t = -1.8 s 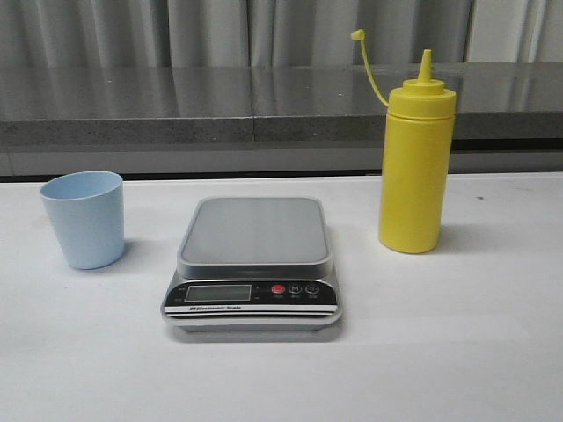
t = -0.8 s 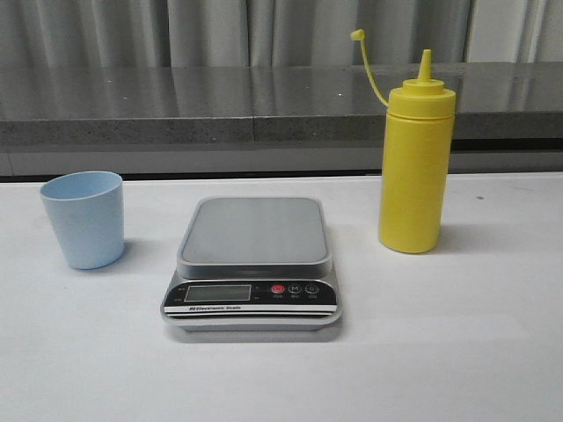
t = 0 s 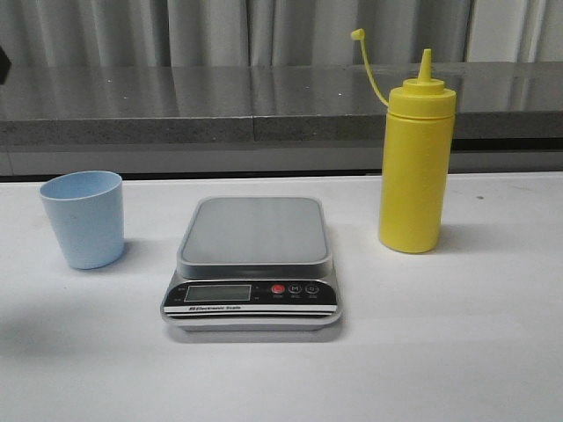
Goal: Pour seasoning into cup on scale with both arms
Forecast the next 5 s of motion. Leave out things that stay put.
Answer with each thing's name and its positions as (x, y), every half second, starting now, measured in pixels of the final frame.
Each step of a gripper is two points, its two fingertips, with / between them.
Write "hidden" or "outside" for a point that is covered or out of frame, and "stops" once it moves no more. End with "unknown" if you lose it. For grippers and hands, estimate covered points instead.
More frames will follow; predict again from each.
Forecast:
light blue cup: (85, 220) (85, 220) (86, 219) (91, 217) (129, 149) (231, 118) (249, 170) (249, 182) stops
robot's left gripper: outside (14, 154)/(61, 153) (41, 204)/(84, 205) (60, 201)/(68, 202) (92, 117)/(96, 117) (209, 95)/(213, 95) (223, 149)/(229, 150) (203, 153)/(240, 156) (200, 65)/(230, 65) outside outside

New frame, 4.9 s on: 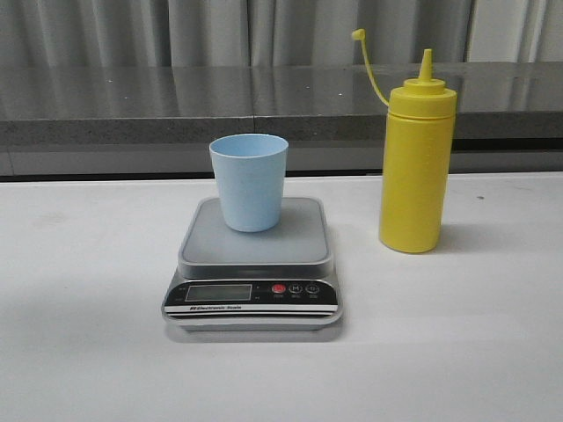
robot's right gripper: outside outside outside outside outside outside (472, 120)/(540, 119) (421, 154)/(479, 159) (382, 148)/(434, 149) (376, 152)/(416, 152) (375, 142)/(415, 138)

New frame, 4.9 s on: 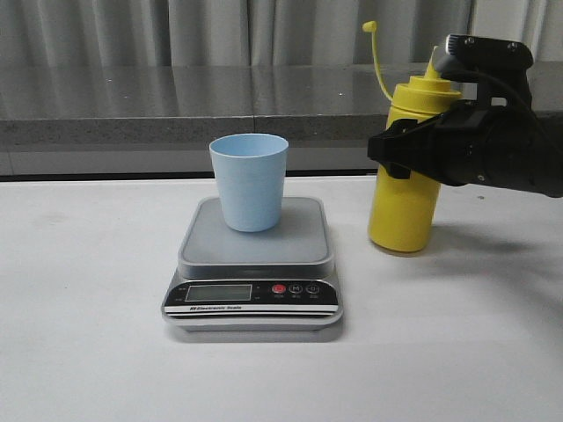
yellow squeeze bottle: (413, 161) (398, 127) (392, 107) (392, 103) (376, 89) (359, 84) (372, 91) (406, 90) (406, 83) (408, 123) (408, 151)
robot's right gripper: (376, 147)/(415, 147) (350, 126)/(384, 105) (354, 115)/(377, 81) (360, 122)/(368, 80) (357, 122)/(349, 77) (340, 103)/(320, 60) (344, 119)/(318, 79) (387, 104)/(407, 62) (366, 87)/(406, 70) (360, 122)/(400, 114) (365, 151)/(404, 144)

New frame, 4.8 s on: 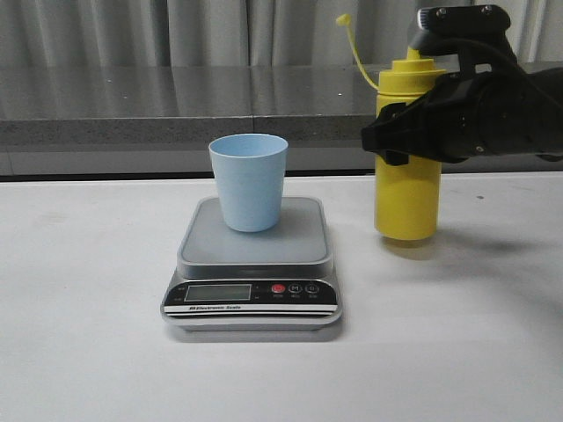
yellow squeeze bottle: (409, 148) (407, 155) (407, 161) stops
robot's right gripper: (369, 139)/(409, 132) (365, 151)/(404, 144) (361, 154)/(411, 146) (386, 140)/(442, 132) (529, 100)/(529, 100) outside outside outside stops

